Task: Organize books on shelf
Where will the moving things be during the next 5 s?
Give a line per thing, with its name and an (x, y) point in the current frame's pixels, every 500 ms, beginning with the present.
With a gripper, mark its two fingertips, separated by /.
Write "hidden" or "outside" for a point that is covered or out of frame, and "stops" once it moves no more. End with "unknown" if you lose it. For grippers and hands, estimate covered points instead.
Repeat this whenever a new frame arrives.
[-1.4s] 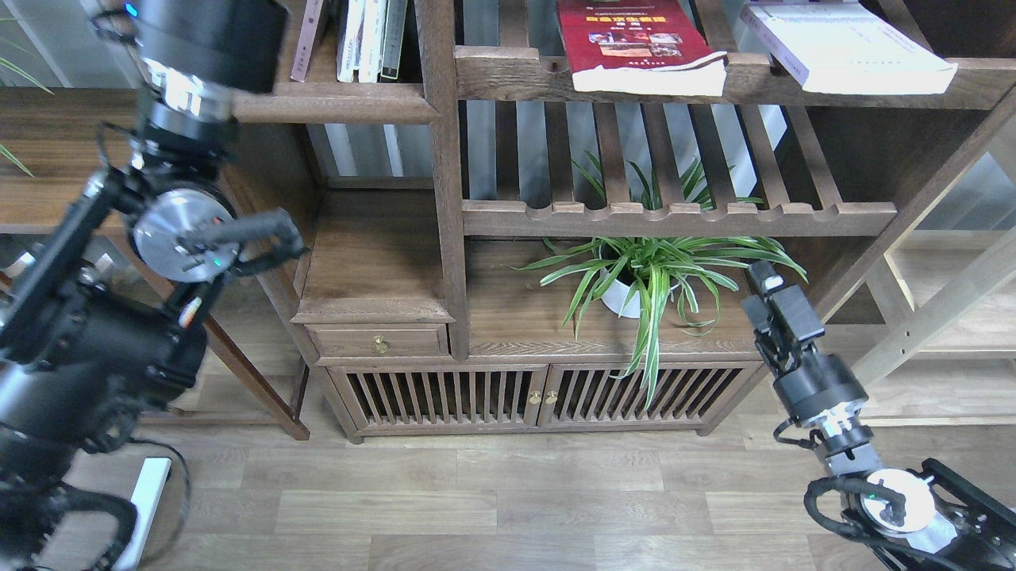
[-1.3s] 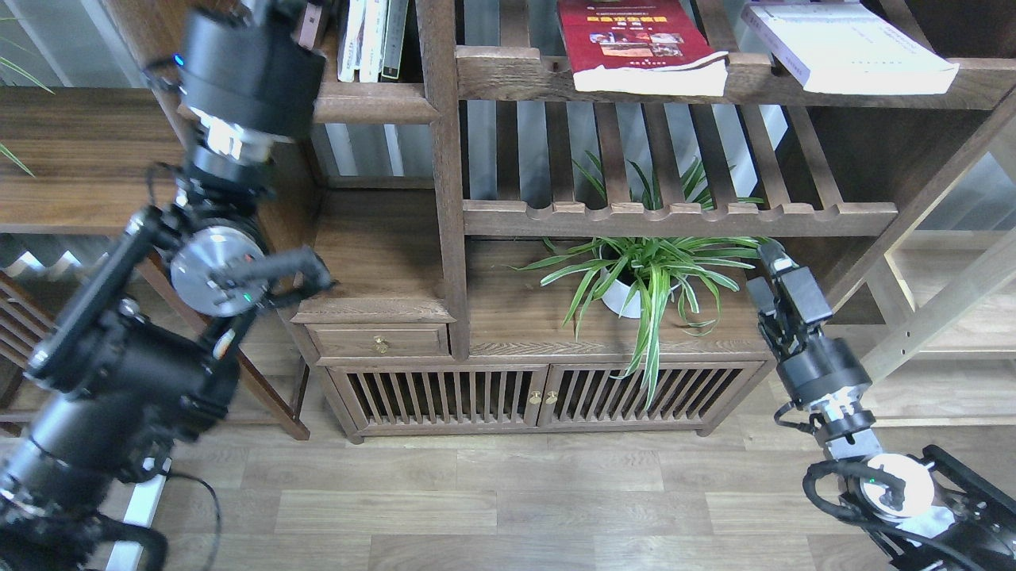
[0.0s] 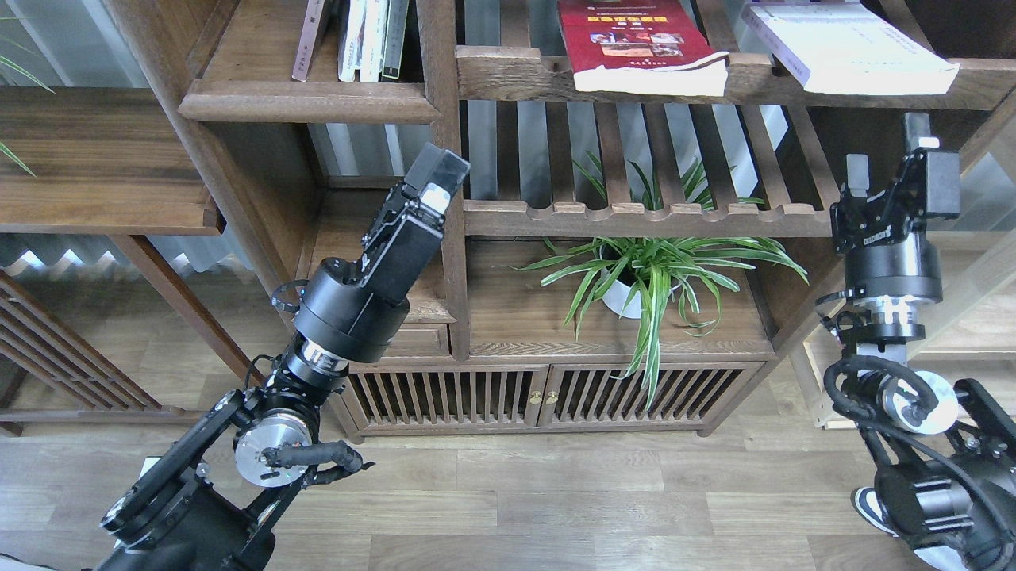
pale lavender book: (848, 44) (848, 44) (848, 44) (848, 44) (848, 44) (848, 44) (848, 44) (848, 42) (853, 29) (874, 13) (890, 11)
robot's left gripper: (417, 116)/(507, 183) (451, 134)/(536, 204) (462, 147)/(543, 217) (460, 147)/(541, 217) (455, 147)/(535, 215) (451, 141)/(532, 210) (446, 138)/(528, 206) stops
robot's right gripper: (912, 146)/(829, 142) (953, 127)/(865, 127) (942, 100)/(856, 99) (898, 88)/(816, 91) (887, 80)/(808, 85) (891, 67)/(816, 72) (887, 65)/(813, 71) (876, 53)/(831, 57) (864, 49)/(843, 50) (872, 33)/(868, 33) (879, 34)/(876, 34)

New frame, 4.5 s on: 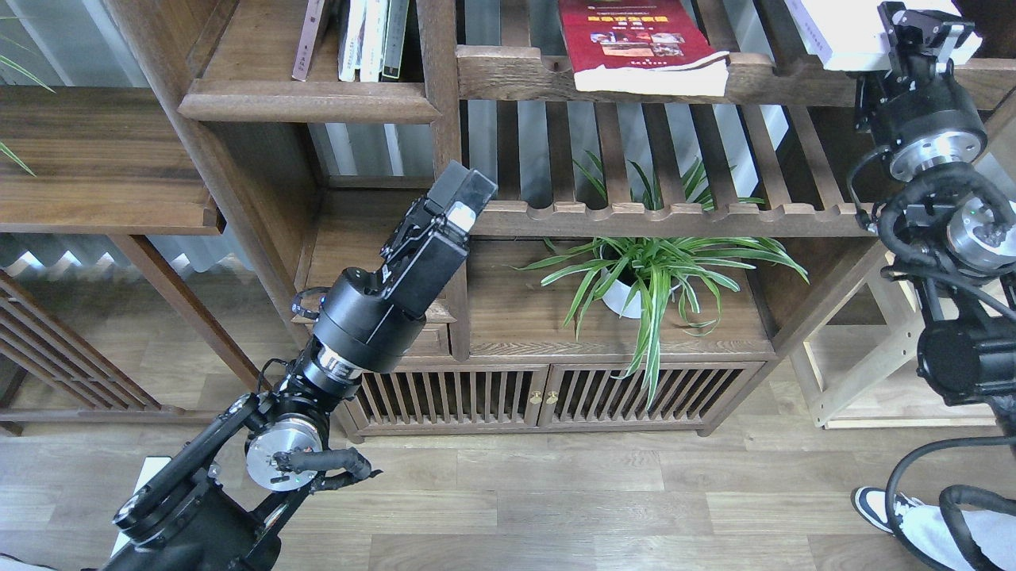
pale lavender book: (875, 13) (891, 11) (904, 22) (918, 34) (909, 58) (894, 87) (890, 108) (887, 123) (886, 152) (860, 191) (791, 211)
robot's left gripper: (447, 136)/(529, 204) (442, 136)/(524, 204) (437, 134)/(519, 201) (438, 133)/(518, 200) (438, 119)/(517, 185) (444, 125)/(522, 192) (446, 134)/(520, 199) (446, 140)/(517, 204) (446, 146)/(516, 209) (454, 160)/(521, 223) (452, 176)/(518, 235)
robot's right gripper: (873, 33)/(868, 33) (880, 34)/(876, 34) (901, 42)/(898, 42) (919, 57)/(916, 56) (906, 89)/(903, 89) (897, 127)/(894, 127) (893, 144)/(891, 144) (891, 163)/(889, 163) (887, 195)/(885, 195) (875, 228)/(873, 228) (809, 246)/(808, 246)

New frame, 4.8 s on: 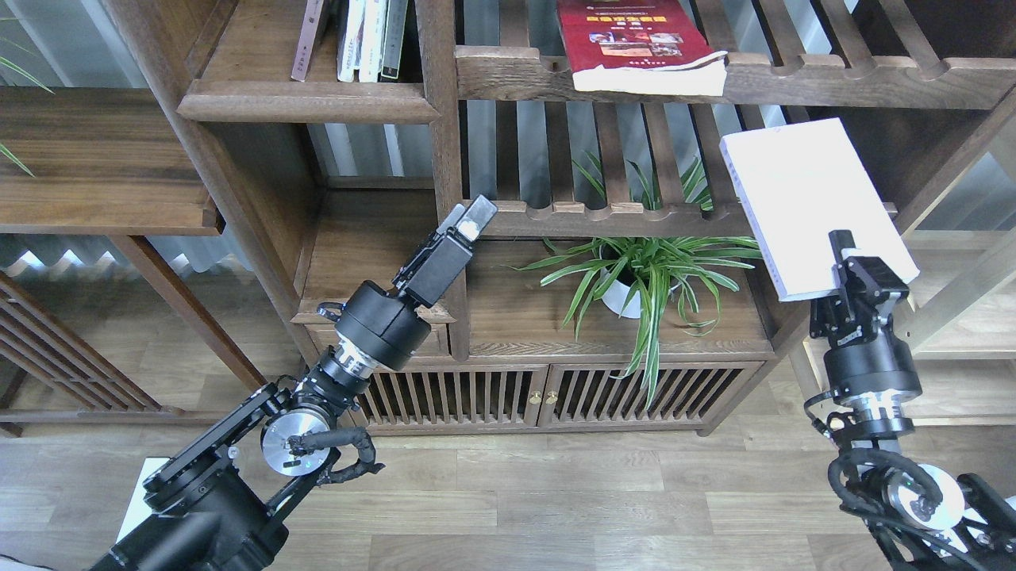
pale lavender book: (814, 208) (737, 219) (681, 227) (623, 232) (571, 239) (534, 247) (514, 254) (509, 257) (508, 254) stops
robot's left gripper: (456, 177)/(521, 238) (475, 197)/(538, 257) (494, 220)/(552, 281) (483, 232)/(540, 290) (478, 230)/(536, 288) (468, 234)/(524, 289) (472, 222)/(528, 278) (480, 221)/(532, 275) (494, 220)/(527, 254) (505, 233)/(523, 251) (511, 237)/(513, 240)
robot's right gripper: (826, 242)/(824, 242) (753, 250)/(752, 250) (697, 255)/(696, 256) (644, 258)/(642, 259) (599, 264)/(597, 265) (555, 268)/(554, 268) (539, 281)/(538, 281) (535, 282)/(533, 283) (532, 282)/(531, 283) stops

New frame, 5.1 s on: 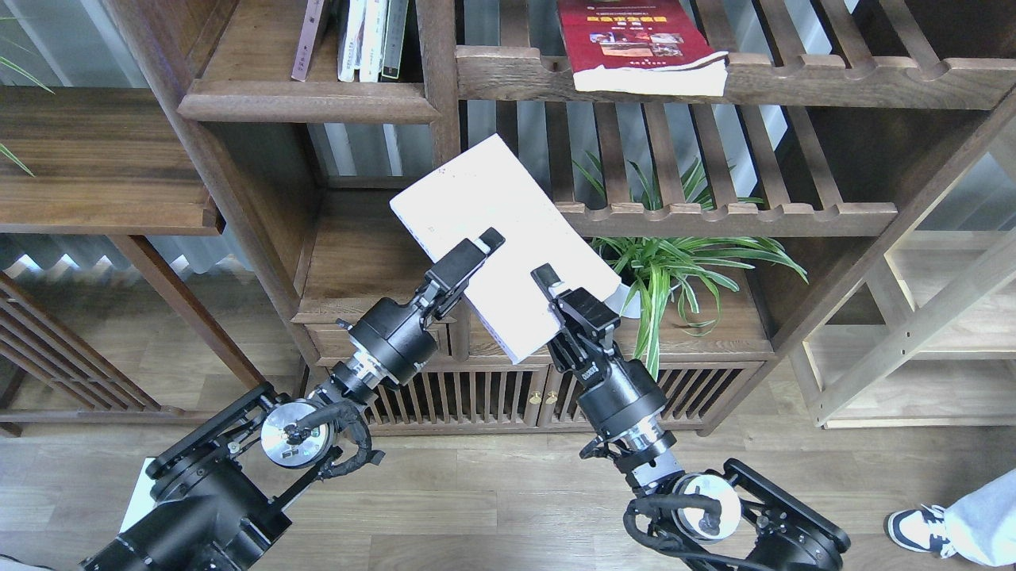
pale lavender book: (505, 247) (505, 247) (497, 250) (489, 252) (457, 257) (426, 263) (352, 219) (240, 151) (160, 95) (128, 55) (132, 26)
robot's left gripper: (511, 238)/(513, 239) (511, 237)/(512, 239) (507, 234)/(509, 236) (503, 241)/(505, 244) (467, 249)/(469, 251) (435, 256)/(437, 259) (377, 216)/(379, 220) (291, 159)/(294, 164) (191, 97)/(198, 104) (138, 37)/(147, 46) (125, 0)/(132, 8)
robot's right gripper: (527, 280)/(525, 280) (539, 276)/(518, 286) (555, 272)/(510, 294) (579, 260)/(526, 283) (612, 248)/(551, 271) (648, 242)/(586, 265) (685, 229)/(622, 255) (696, 228)/(634, 255) (695, 231)/(633, 259) (700, 229)/(639, 257) (703, 226)/(641, 253)

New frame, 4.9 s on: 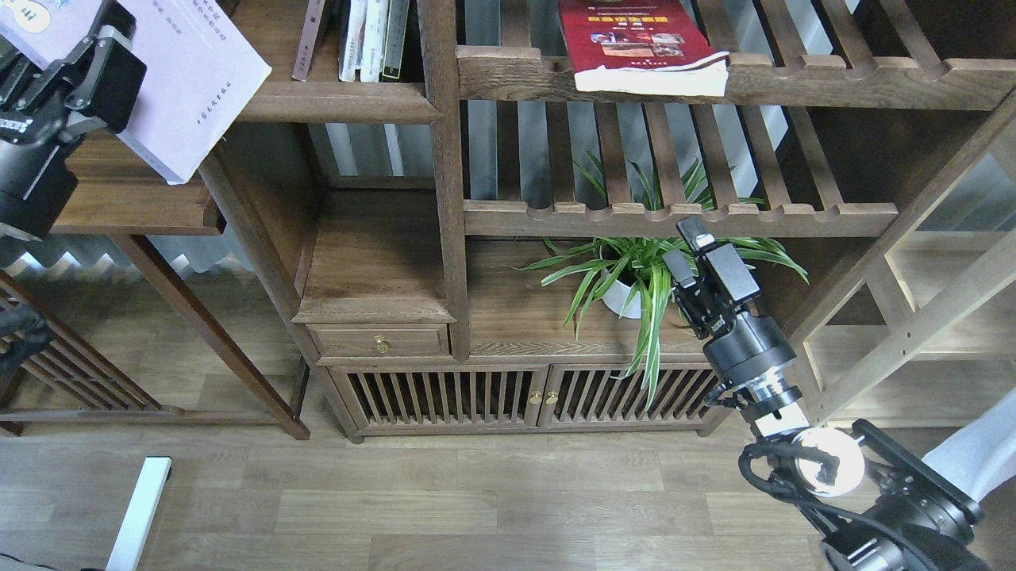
pale lavender book: (124, 27) (173, 20) (159, 19) (177, 11) (198, 6) (214, 3) (242, 2) (245, 0) (262, 0) stops
robot's left gripper: (123, 4)/(130, 11) outside outside outside outside outside outside outside outside outside outside
robot's right gripper: (704, 226)/(642, 253) (702, 224)/(640, 252) (710, 227)/(648, 255) (711, 227)/(649, 255) (719, 224)/(656, 252) (720, 223)/(657, 251) (727, 219)/(664, 246) (728, 225)/(664, 251) (733, 229)/(670, 255) stops

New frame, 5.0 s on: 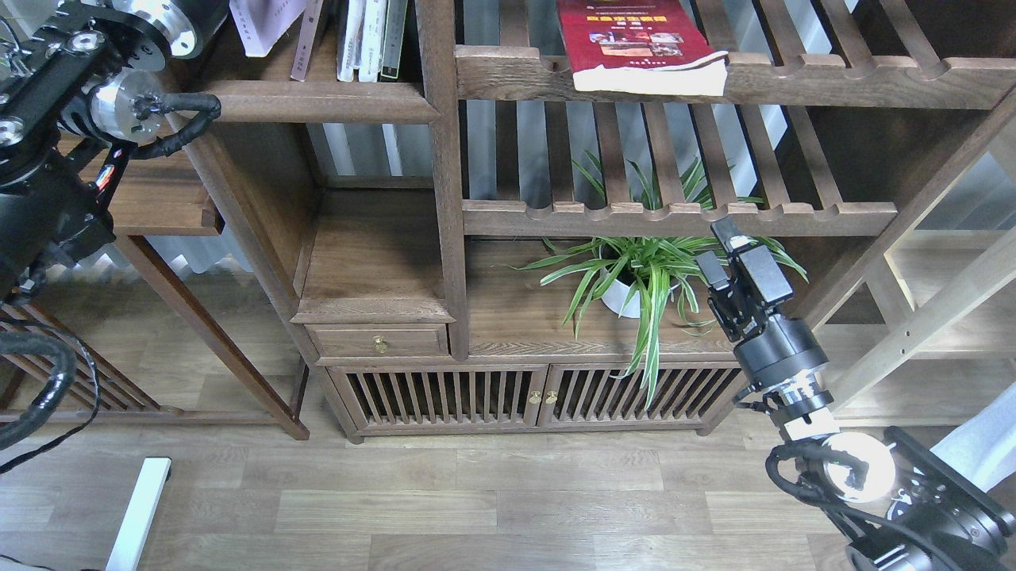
pale lavender book: (267, 0) (271, 2) (275, 4) (276, 8) (275, 11) (271, 12) (269, 13) (269, 13) (273, 13) stops
robot's right gripper: (738, 229)/(675, 255) (743, 228)/(679, 252) (743, 228)/(679, 253) (746, 230)/(682, 254) (747, 231)/(684, 256) (750, 235)/(687, 260) (751, 239)/(688, 263) (747, 243)/(684, 269) (750, 251)/(688, 277) (754, 247)/(691, 274) (766, 242)/(702, 268)

